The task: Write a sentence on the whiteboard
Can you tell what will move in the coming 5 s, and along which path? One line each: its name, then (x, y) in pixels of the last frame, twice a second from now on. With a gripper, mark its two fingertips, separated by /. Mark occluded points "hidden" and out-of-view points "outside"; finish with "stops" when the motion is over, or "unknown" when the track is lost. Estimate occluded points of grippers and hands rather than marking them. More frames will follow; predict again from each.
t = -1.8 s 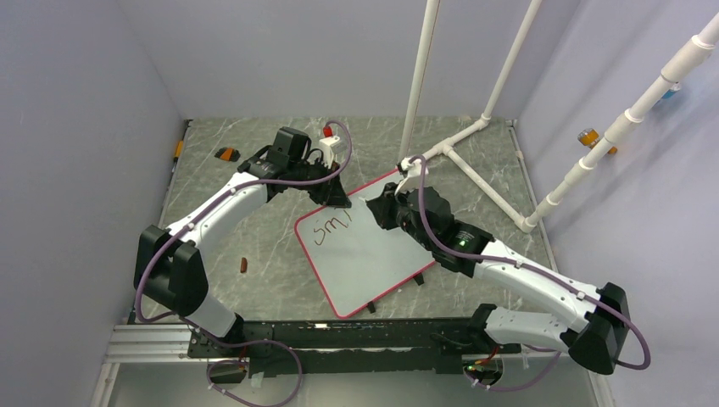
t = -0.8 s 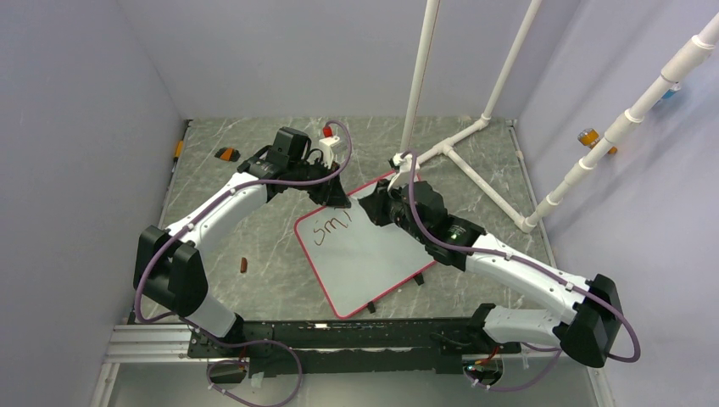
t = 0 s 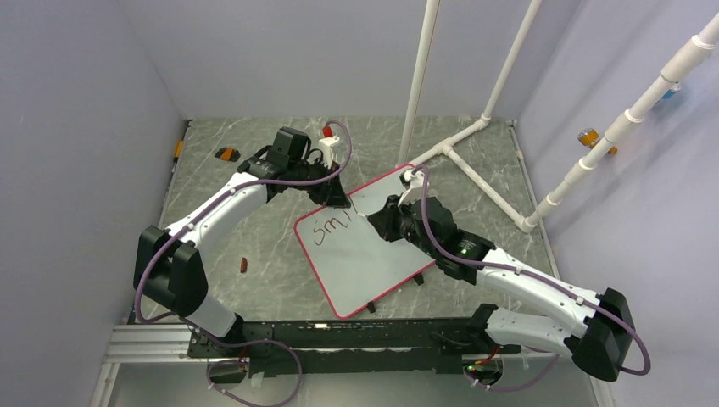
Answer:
white marker pen: (372, 220) (374, 223) (376, 216) (377, 214) (377, 210) (377, 207) (375, 204) (375, 207) (379, 213) (385, 212) (384, 216)
robot's right gripper: (370, 216)/(373, 216) (373, 219)/(376, 218) (375, 213)/(378, 212) (377, 211)/(380, 210) (374, 207)/(377, 206) (377, 205)/(380, 204) (374, 201)/(377, 201) (373, 203)/(376, 203) (377, 211)/(380, 211) (384, 208)/(388, 208) (384, 212)/(387, 211)

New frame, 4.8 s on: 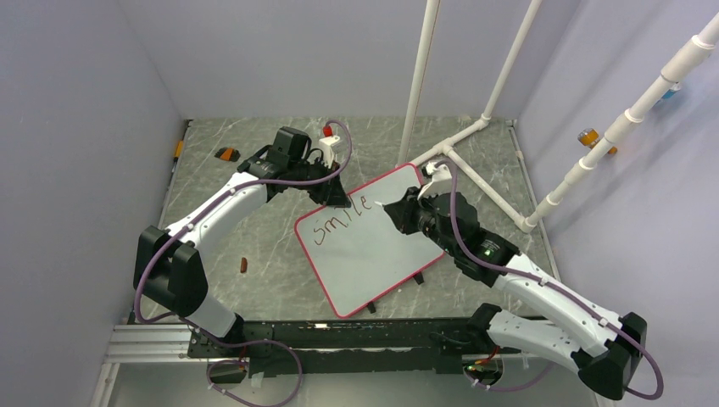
white marker pen: (389, 209) (372, 232) (356, 255) (350, 260) (345, 264) (342, 271) (347, 270) (346, 275) (343, 269) (342, 256) (343, 253)
robot's right gripper: (387, 206)/(390, 206) (370, 234)/(372, 232) (352, 256)/(354, 254) (347, 260)/(349, 257) (340, 262)/(342, 260) (338, 269)/(340, 266) (345, 268)/(347, 265) (344, 273)/(346, 271) (338, 270)/(340, 267) (339, 253)/(341, 250) (340, 249)/(343, 246)

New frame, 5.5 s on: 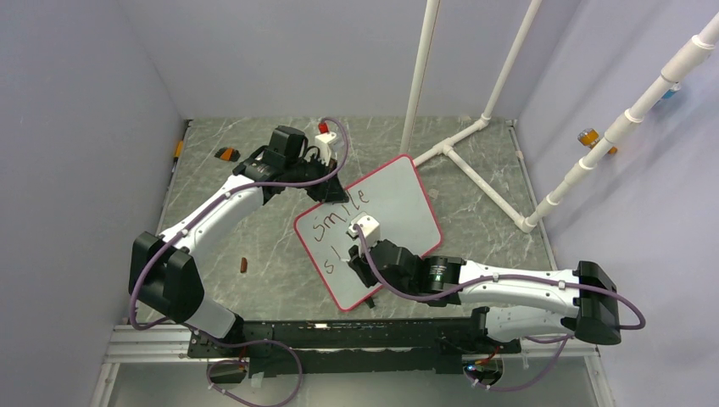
white marker pen: (353, 265) (353, 265) (349, 259) (351, 256) (356, 260) (360, 256) (363, 248) (361, 246) (362, 250) (365, 253) (355, 244)
robot's right gripper: (350, 262)/(353, 259) (350, 263)/(353, 260) (348, 255)/(351, 253) (349, 251)/(352, 249) (355, 256)/(358, 254) (359, 255)/(361, 253) (361, 244)/(364, 242) (358, 244)/(360, 242) (359, 246)/(362, 244) (364, 252)/(367, 250) (351, 239)/(354, 237)

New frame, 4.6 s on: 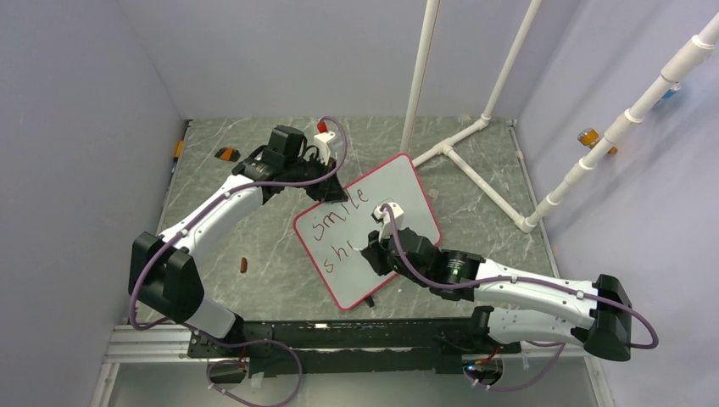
white marker pen: (365, 254) (353, 242) (356, 240) (363, 239) (365, 240) (367, 243) (369, 247) (369, 247) (367, 246) (365, 240) (364, 236)
robot's right gripper: (363, 251)/(366, 249) (351, 239)/(353, 237) (353, 237)/(356, 236) (363, 235)/(366, 233) (364, 237)/(367, 236) (364, 238)/(367, 236) (367, 244)/(370, 243) (368, 245)/(371, 244) (365, 242)/(368, 241) (363, 237)/(366, 235) (363, 233)/(366, 231)

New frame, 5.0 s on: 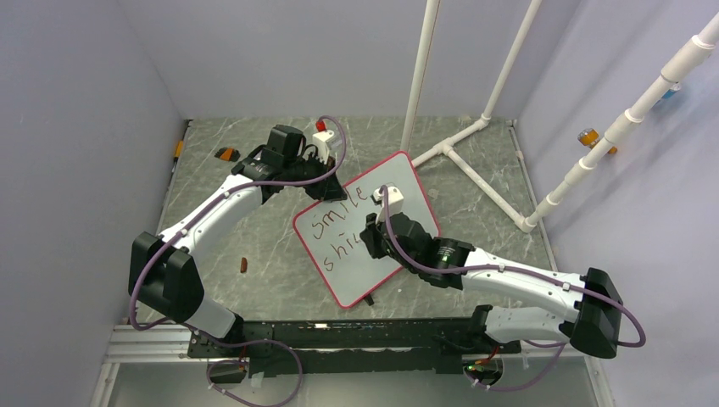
white marker pen: (364, 236) (365, 232) (368, 230) (375, 234) (378, 229) (378, 227) (382, 224) (382, 222) (378, 221) (376, 225) (385, 231)
robot's right gripper: (362, 233)/(366, 232) (364, 227)/(367, 226) (366, 225)/(369, 224) (372, 232)/(376, 231) (375, 222)/(378, 221) (375, 221)/(378, 221) (379, 218)/(382, 218) (381, 216)/(384, 215) (375, 215)/(378, 215) (374, 218)/(376, 217) (382, 226)/(385, 226)

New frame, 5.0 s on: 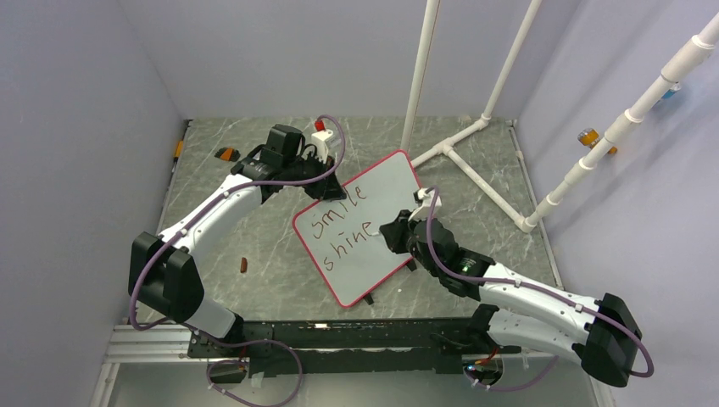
white marker pen: (385, 232) (393, 222) (389, 230) (376, 255) (367, 276) (362, 280) (362, 282) (363, 287) (364, 296) (363, 294) (360, 288)
robot's right gripper: (383, 226)/(386, 226) (390, 215)/(393, 215) (389, 223)/(392, 222) (364, 260)/(366, 257) (357, 278)/(359, 274) (352, 277)/(354, 273) (352, 278)/(354, 275) (352, 284)/(354, 281) (354, 294)/(355, 290) (353, 291)/(354, 288) (351, 283)/(353, 280)

